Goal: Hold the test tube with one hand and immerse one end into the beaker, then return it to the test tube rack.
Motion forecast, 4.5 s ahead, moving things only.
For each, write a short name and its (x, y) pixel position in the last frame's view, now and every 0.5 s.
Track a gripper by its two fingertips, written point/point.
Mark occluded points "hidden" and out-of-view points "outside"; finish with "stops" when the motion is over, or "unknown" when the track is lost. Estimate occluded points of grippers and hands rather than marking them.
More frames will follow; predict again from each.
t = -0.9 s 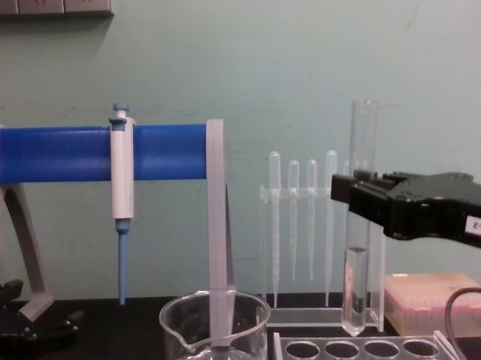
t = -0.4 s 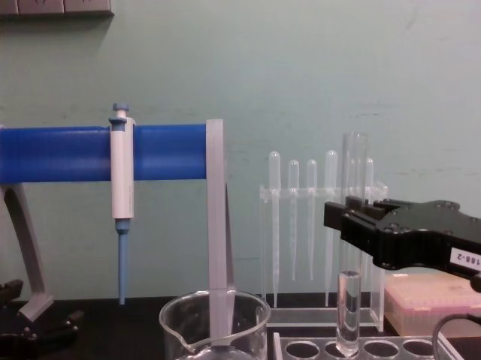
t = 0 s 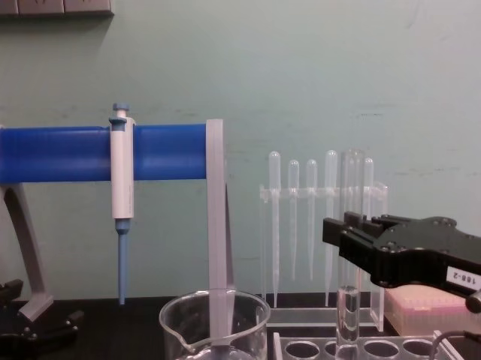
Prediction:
glass test tube with liquid: (349, 259) (351, 278) (351, 294) (352, 310) (351, 323) (351, 330) (350, 338) stops
right gripper: (328, 231)/(349, 223) (328, 254)/(350, 245) (329, 273)/(351, 262) (330, 292)/(351, 280) (330, 303)/(352, 291) outside outside outside outside (445, 358)/(455, 340)

